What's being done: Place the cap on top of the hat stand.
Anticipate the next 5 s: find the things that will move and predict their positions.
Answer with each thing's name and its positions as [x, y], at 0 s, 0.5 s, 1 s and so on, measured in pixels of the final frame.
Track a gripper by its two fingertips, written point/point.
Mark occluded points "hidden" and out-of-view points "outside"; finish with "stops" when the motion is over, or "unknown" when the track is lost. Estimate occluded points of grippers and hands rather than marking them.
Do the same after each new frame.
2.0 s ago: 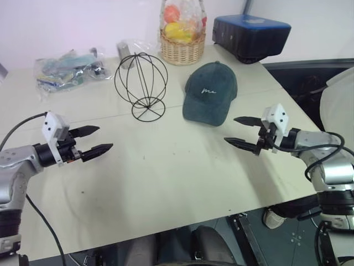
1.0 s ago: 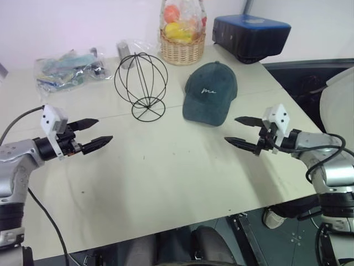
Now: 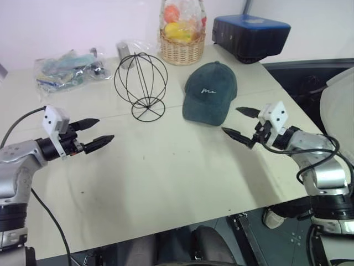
dark green baseball cap: [210, 93] [210, 93] [210, 93] [210, 93] [210, 93] [210, 93] [211, 92] [211, 91] [206, 89] [212, 69] [210, 33]
right gripper: [235, 109]/[221, 127] [226, 109]/[209, 126] [220, 110]/[203, 127] [214, 114]/[200, 131] [219, 111]/[207, 128] [225, 108]/[213, 124] [228, 107]/[218, 121] [226, 113]/[221, 118] [222, 113]/[220, 116] [232, 92]/[230, 95] [231, 64]/[228, 67]

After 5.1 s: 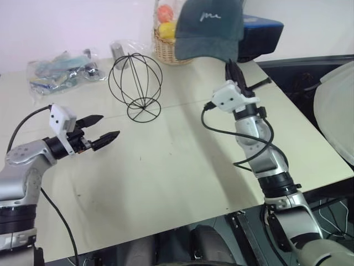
dark green baseball cap: [209, 25] [170, 13] [143, 19] [133, 38] [129, 53] [131, 71] [131, 86] [131, 93] [132, 93] stops
left gripper: [104, 116]/[120, 131] [106, 116]/[122, 131] [106, 117]/[122, 132] [100, 119]/[117, 134] [88, 117]/[107, 133] [82, 116]/[102, 132] [76, 114]/[96, 130] [73, 113]/[94, 129] [75, 113]/[96, 129] [76, 113]/[97, 129] [79, 114]/[99, 130]
right gripper: [230, 59]/[227, 62] [200, 48]/[197, 52] [176, 52]/[173, 56] [163, 67]/[161, 71] [157, 80]/[154, 83] [156, 98]/[155, 101] [157, 116]/[156, 119] [156, 124]/[155, 127] [157, 122]/[155, 131] [163, 119]/[156, 139] [182, 115]/[170, 137]

